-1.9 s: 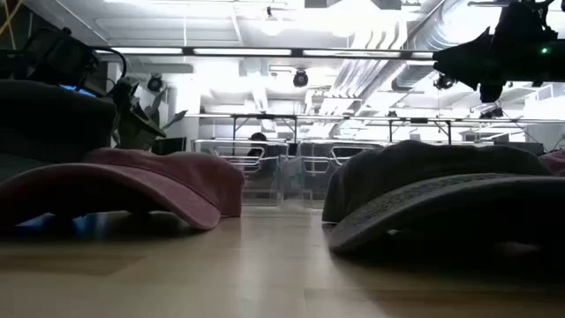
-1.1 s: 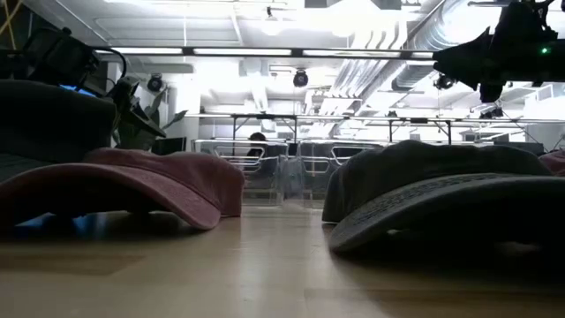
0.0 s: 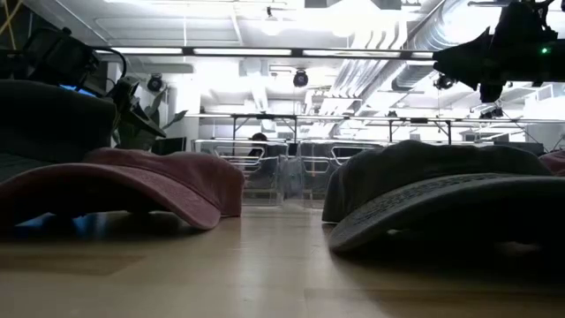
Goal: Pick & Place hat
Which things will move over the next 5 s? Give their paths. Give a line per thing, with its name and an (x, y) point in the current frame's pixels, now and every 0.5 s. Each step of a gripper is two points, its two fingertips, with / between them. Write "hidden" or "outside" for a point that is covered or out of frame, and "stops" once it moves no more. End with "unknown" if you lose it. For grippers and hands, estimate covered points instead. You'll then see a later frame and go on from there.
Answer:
robot's left gripper: (154, 166)/(167, 139) (154, 165)/(167, 139) (154, 166)/(167, 139) (154, 166)/(167, 139) (156, 162)/(168, 136) (169, 128)/(176, 95) (143, 104)/(150, 66) (127, 92)/(130, 47) (102, 85)/(102, 42) (78, 94)/(76, 62) (78, 95)/(91, 74)

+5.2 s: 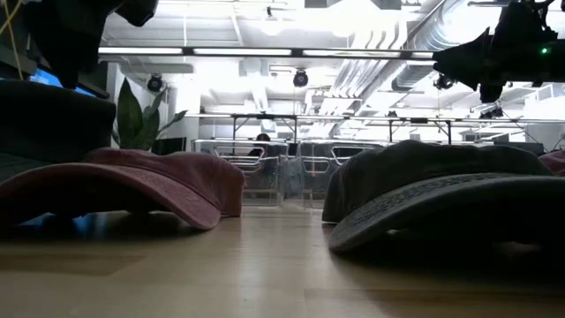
dark gray baseball cap: (46, 134) (46, 134) (46, 134) (46, 134) (45, 134) (42, 132) (57, 98) (84, 60) (208, 35) (304, 46) (339, 74)
robot's left gripper: (71, 92)/(88, 80) (69, 60)/(91, 40) (11, 79)/(29, 71) (8, 101)/(24, 105) (17, 117)/(24, 120) (5, 117)/(5, 117) (43, 65)/(43, 65) (137, 13)/(137, 13) outside (309, 14)/(309, 14) (343, 39)/(343, 39)

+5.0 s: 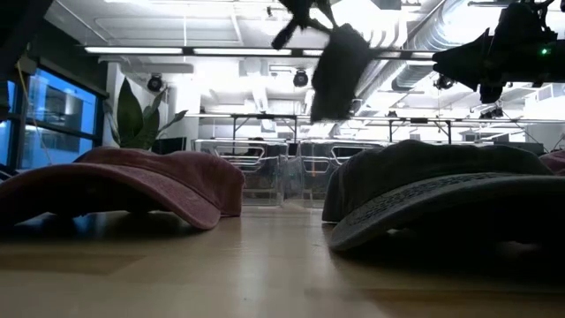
dark gray baseball cap: (339, 74) (330, 108) (329, 132) (329, 153) (332, 162) (335, 168) stops
robot's left gripper: (343, 39)/(343, 39) (327, 79)/(327, 79) (328, 106)/(328, 106) (325, 125)/(325, 125) (323, 133)/(323, 133) (320, 133)/(331, 129) (321, 120)/(335, 114) (341, 80)/(355, 69) (333, 58)/(348, 44) (303, 46)/(316, 31) (244, 52)/(252, 31)

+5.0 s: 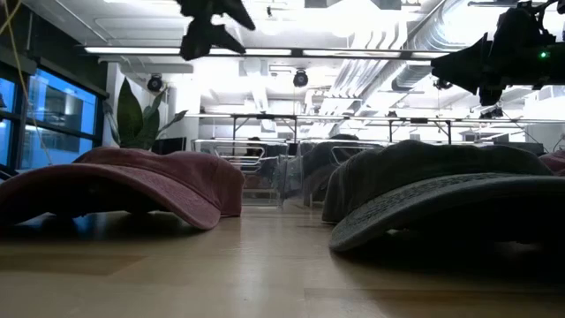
robot's left gripper: (244, 52)/(252, 31) (210, 65)/(209, 40) (189, 80)/(185, 59) (185, 85)/(181, 64) stops
robot's right gripper: (432, 62)/(433, 69) (432, 62)/(433, 70) (432, 62)/(433, 70) (432, 62)/(433, 70) (432, 62)/(433, 70) (432, 62)/(433, 70) (435, 53)/(432, 65) (447, 34)/(443, 46) (476, 23)/(459, 41) (498, 62)/(469, 75) (495, 103)/(455, 114)

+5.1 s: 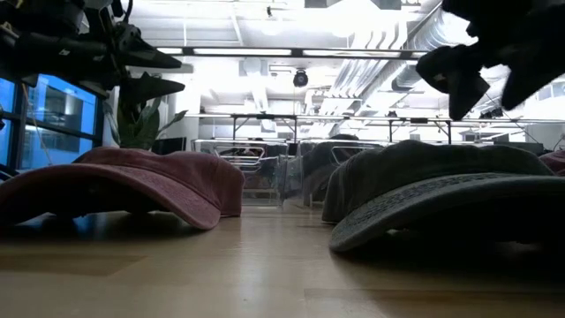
dark gray baseball cap: (452, 195) (452, 195) (452, 195) (452, 195) (452, 195) (452, 195) (447, 197) (439, 200) (433, 194) (433, 176) (432, 161)
robot's left gripper: (184, 86)/(181, 65) (184, 89)/(181, 69) (183, 90)/(181, 70) (183, 91)/(181, 71) (180, 101)/(178, 82) (180, 103)/(178, 84) stops
robot's right gripper: (503, 106)/(454, 117) outside/(483, 135) (549, 147)/(476, 154) (540, 154)/(466, 162) (440, 164)/(410, 173) (425, 197)/(399, 199) (424, 228)/(399, 223) (411, 230)/(406, 229) (408, 206)/(406, 206) (408, 112)/(406, 115) (410, 84)/(408, 88)

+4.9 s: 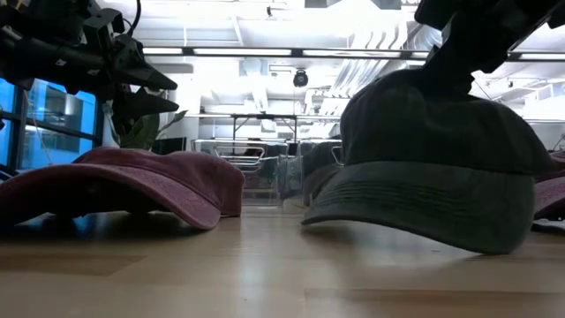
dark gray baseball cap: (433, 162) (424, 149) (418, 123) (403, 85) (390, 54) (390, 48) (382, 41) (368, 54) (353, 71) (333, 101) (331, 121)
robot's right gripper: (411, 85)/(408, 89) (412, 65)/(409, 69) (415, 36)/(412, 41) outside/(411, 6) outside (384, 1)/(383, 5) outside (387, 3)/(385, 4) (353, 20)/(351, 20) (332, 50)/(331, 49) (328, 73)/(326, 72)

